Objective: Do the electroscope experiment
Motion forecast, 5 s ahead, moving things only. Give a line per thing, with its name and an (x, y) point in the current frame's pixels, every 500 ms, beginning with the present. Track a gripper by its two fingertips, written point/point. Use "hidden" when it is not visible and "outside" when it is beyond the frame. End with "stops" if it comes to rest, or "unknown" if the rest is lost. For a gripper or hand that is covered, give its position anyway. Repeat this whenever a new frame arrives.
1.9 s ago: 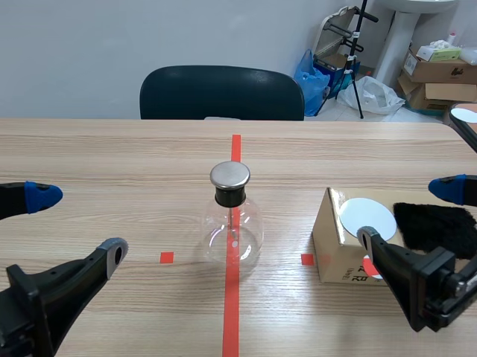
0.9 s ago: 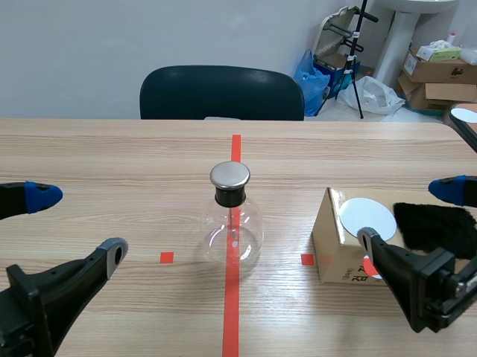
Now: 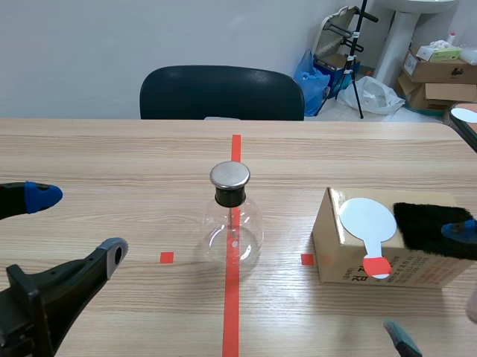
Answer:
robot's right gripper: (393, 332)/(444, 244) (409, 327)/(464, 241) (392, 328)/(436, 255) (356, 306)/(392, 243) (345, 287)/(380, 227) (357, 296)/(388, 237) (353, 297)/(381, 238) (353, 294)/(382, 236) (367, 269)/(369, 265) (368, 264)/(368, 263) (368, 264)/(368, 263)

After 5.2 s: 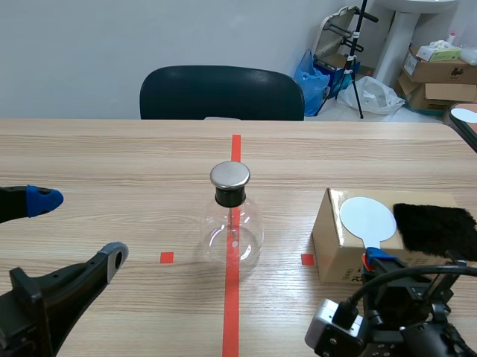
white round paddle with red-taped handle: (370, 230) (370, 230) (370, 230) (370, 230) (370, 230) (370, 230) (370, 230) (370, 229) (364, 204) (351, 175) (315, 160)
robot's left gripper: (67, 202)/(124, 246) (67, 202)/(124, 246) (67, 202)/(124, 246) (67, 202)/(124, 246) (65, 202)/(124, 245) (65, 202)/(124, 245) (65, 202)/(124, 245) (77, 188)/(104, 208) (122, 239)/(122, 239) (169, 257)/(169, 257) (192, 245)/(192, 245)
robot's right gripper: (368, 264)/(368, 263) (368, 264)/(368, 263) (368, 264)/(368, 263) (368, 264)/(368, 263) (368, 264)/(368, 263) (368, 264)/(368, 263) (368, 264)/(368, 263) (368, 264)/(368, 263) (372, 243)/(372, 242) (355, 205)/(355, 204) (317, 193)/(318, 192)

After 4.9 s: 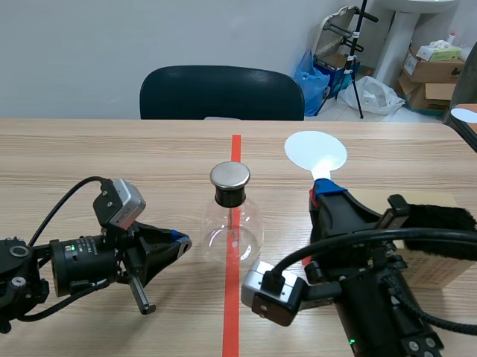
white round paddle with red-taped handle: (317, 161) (303, 158) (299, 170) (301, 172) (301, 166) (264, 175) (247, 181) (247, 181) (247, 181) (247, 179) (272, 170)
robot's right gripper: (320, 195)/(321, 194) (306, 191)/(306, 189) (302, 198)/(302, 197) (304, 201)/(305, 200) (305, 196)/(305, 195) (273, 206)/(274, 205) (259, 213)/(259, 212) (259, 213)/(259, 212) (259, 213)/(259, 212) (259, 207)/(259, 206) (272, 200)/(272, 199)

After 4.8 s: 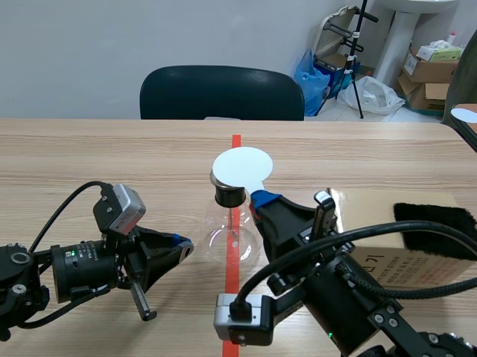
white round paddle with red-taped handle: (247, 176) (311, 161) (343, 158) (318, 159) (271, 171) (241, 179) (241, 179) (255, 175) (317, 158) (342, 156) (344, 157)
robot's right gripper: (259, 207)/(259, 206) (310, 188)/(310, 187) (343, 184)/(344, 183) (326, 186)/(326, 185) (270, 202)/(270, 201) (254, 210)/(254, 209) (254, 210)/(254, 209) (258, 207)/(258, 206) (317, 185)/(317, 184) (344, 183)/(344, 182) (342, 183)/(342, 182)

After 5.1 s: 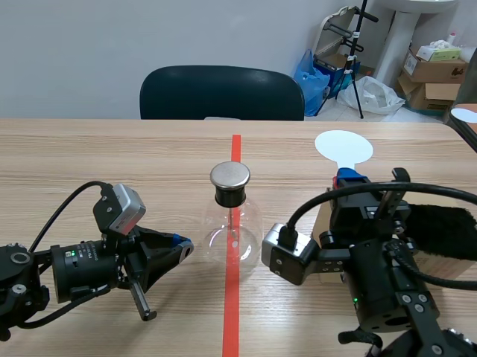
white round paddle with red-taped handle: (344, 157) (344, 157) (343, 157) (340, 157) (339, 157) (338, 157) (338, 157) (360, 166) (397, 182) (435, 198) (458, 219)
robot's left gripper: (193, 247)/(193, 247) (193, 247)/(193, 247) (193, 247)/(193, 247) (193, 247)/(193, 247) (193, 247)/(193, 247) (193, 247)/(193, 247) (193, 247)/(193, 247) (193, 247)/(193, 247) (193, 247)/(193, 247) (107, 254)/(107, 254) (41, 236)/(41, 236)
robot's right gripper: (342, 183)/(342, 182) (342, 183)/(342, 182) (342, 183)/(342, 182) (341, 183)/(341, 182) (337, 183)/(337, 182) (337, 183)/(337, 182) (337, 183)/(337, 182) (338, 183)/(338, 182) (387, 204)/(388, 203) (440, 228)/(441, 227) (467, 251)/(468, 251)

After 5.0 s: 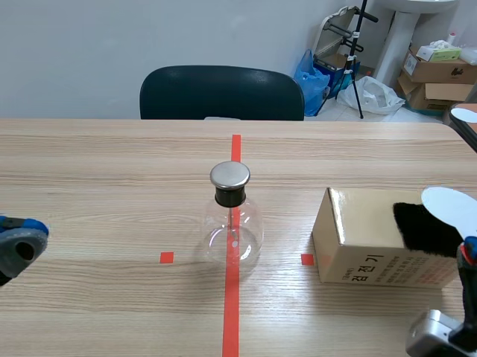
white round paddle with red-taped handle: (458, 219) (455, 238) (458, 246) (465, 248) (471, 251) (476, 253) (449, 251) (453, 250) (457, 249) stops
robot's left gripper: (41, 236)/(41, 236) (44, 196)/(32, 309) (44, 196)/(31, 309) (44, 196)/(32, 310) (44, 196)/(32, 309) (44, 197)/(32, 310) (47, 202)/(35, 319) (52, 212)/(39, 334) stops
robot's right gripper: (467, 251)/(468, 251) (462, 273)/(462, 272) (469, 286)/(470, 285) (447, 291)/(448, 290) (455, 290)/(456, 289) outside (456, 292)/(457, 291) (429, 294)/(430, 293) (455, 292)/(456, 291) (447, 294)/(448, 293) (426, 300)/(426, 299)

